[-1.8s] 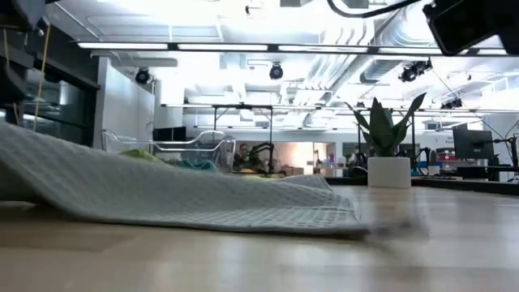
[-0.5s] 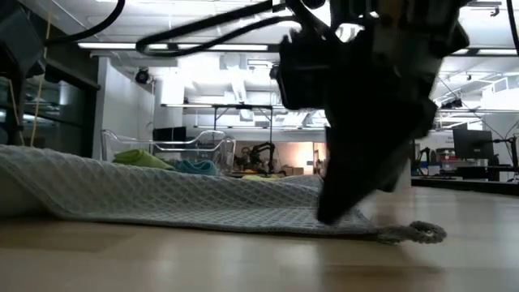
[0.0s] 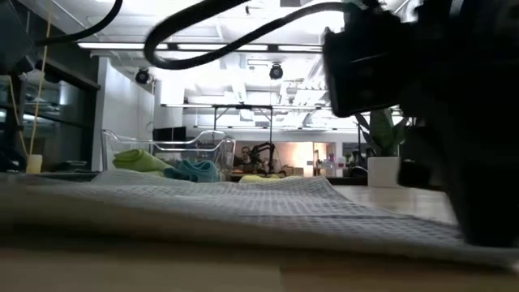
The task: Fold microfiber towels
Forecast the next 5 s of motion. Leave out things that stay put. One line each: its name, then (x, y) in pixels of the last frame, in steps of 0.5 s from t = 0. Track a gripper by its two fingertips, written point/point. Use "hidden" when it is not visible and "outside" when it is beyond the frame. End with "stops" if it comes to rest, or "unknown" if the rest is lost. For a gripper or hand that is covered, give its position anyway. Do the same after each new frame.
gray waffle-weave towel: (231, 204) (239, 207) (243, 213) stops
robot's left gripper: outside outside outside (14, 91)/outside (113, 140)/(107, 129) (131, 176)/(133, 167) (131, 206)/(132, 198) (130, 206)/(128, 200) stops
robot's right gripper: (505, 267)/(505, 267) outside outside outside (433, 156)/(433, 156) (374, 191)/(374, 191) (330, 193)/(330, 193) (305, 119)/(305, 119) (447, 191)/(447, 191) (360, 159)/(359, 160) (338, 191)/(333, 198)

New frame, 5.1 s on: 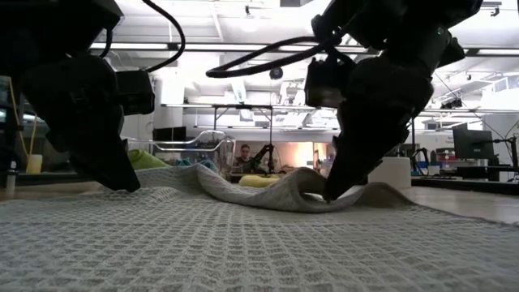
robot's left gripper: (129, 207)/(127, 201) (131, 206)/(130, 200) (132, 205)/(131, 200) (142, 185)/(134, 171) (143, 188)/(138, 177) (159, 145)/(157, 142) (133, 191)/(132, 191) (144, 188)/(144, 188) (138, 182)/(138, 182) (136, 148)/(136, 148) (138, 145)/(138, 143)
robot's right gripper: (330, 194)/(328, 200) (319, 195)/(321, 198) (334, 168)/(334, 168) (350, 164)/(350, 164) (372, 163)/(370, 163) (386, 134)/(374, 149) (441, 221)/(438, 222) outside outside (432, 125)/(432, 125) (393, 134)/(392, 137)

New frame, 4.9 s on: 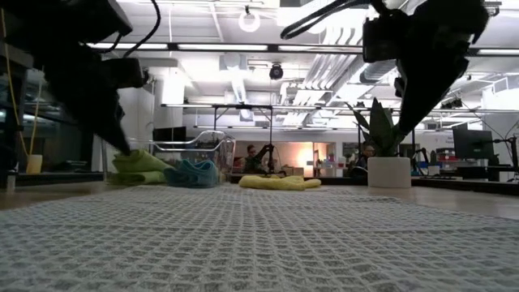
robot's left gripper: (130, 153)/(128, 151) (132, 163)/(141, 158) (133, 186)/(148, 183) (137, 189)/(138, 189) (138, 189)/(138, 189) (139, 189)/(139, 189) (139, 189)/(139, 189) (144, 179)/(144, 179) (148, 168)/(150, 168) (140, 189)/(156, 185) (144, 190)/(145, 190)
robot's right gripper: (401, 133)/(401, 135) (370, 139)/(372, 141) (366, 140)/(368, 142) (355, 142)/(360, 144) (335, 163)/(343, 170) (337, 184)/(347, 190) (335, 194)/(344, 200) (337, 186)/(338, 187) (331, 167)/(331, 167) stops

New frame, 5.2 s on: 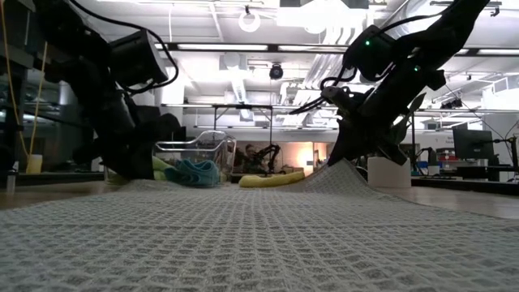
gray waffle-weave towel: (251, 214) (251, 214) (251, 214) (252, 210) (257, 206) (261, 202) (261, 202) (264, 202) (265, 207) stops
robot's left gripper: (144, 189)/(149, 188) (138, 188)/(152, 187) (145, 191)/(146, 191) (156, 159)/(156, 159) (174, 122)/(174, 122) (181, 97)/(181, 97) (156, 135)/(159, 133) (152, 141)/(156, 137) (161, 141)/(164, 136) (171, 169)/(180, 168) (179, 189)/(191, 184)
robot's right gripper: (330, 166)/(330, 166) (330, 166)/(330, 166) (331, 167)/(331, 167) (328, 154)/(328, 154) (326, 134)/(326, 134) (329, 118)/(329, 118) (331, 117)/(331, 117) (346, 91)/(346, 91) (381, 113)/(381, 113) (390, 123)/(390, 123) (388, 123)/(388, 123)

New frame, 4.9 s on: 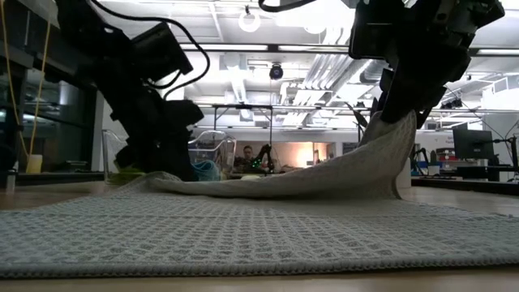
gray waffle-weave towel: (265, 208) (264, 207) (259, 200) (253, 193) (251, 187) (252, 187) (253, 192) (255, 198) (255, 207) (251, 215) (251, 215)
robot's left gripper: (179, 188)/(191, 183) (192, 173)/(193, 173) (184, 101)/(184, 101) (146, 75)/(146, 75) (154, 64)/(154, 64) (160, 66)/(160, 66) (131, 74)/(131, 74) (76, 94)/(75, 94) (47, 144)/(47, 144) (14, 151)/outside (23, 33)/outside
robot's right gripper: (388, 123)/(388, 123) (389, 122)/(389, 122) (384, 101)/(384, 101) (368, 115)/(368, 115) (366, 113)/(366, 113) (359, 109)/(359, 109) (389, 102)/(389, 102) (454, 111)/(454, 111) (484, 138)/(484, 138) (514, 137)/(508, 160) (490, 97)/(476, 134)

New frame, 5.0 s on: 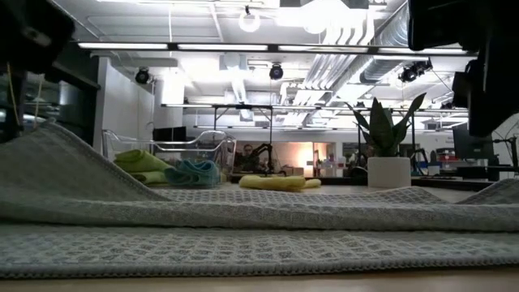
gray waffle-weave towel: (251, 215) (251, 215) (253, 214) (255, 213) (255, 221) (255, 221) (255, 221) (257, 219) (265, 213) stops
robot's left gripper: (23, 33)/outside (90, 172)/(85, 171) outside outside outside (78, 81)/(78, 81) (96, 165)/(92, 163) (97, 193)/(83, 194) (123, 196)/(122, 196) (130, 197)/(130, 198) (129, 197)/(129, 197)
robot's right gripper: (490, 97)/(476, 134) (465, 109)/(457, 140) (462, 112)/(453, 141) (456, 115)/(443, 142) (479, 106)/(444, 133) (382, 137)/(396, 152) (365, 138)/(381, 151) (364, 138)/(380, 151) (362, 140)/(378, 152) (400, 165)/(397, 173) (428, 187)/(420, 195)

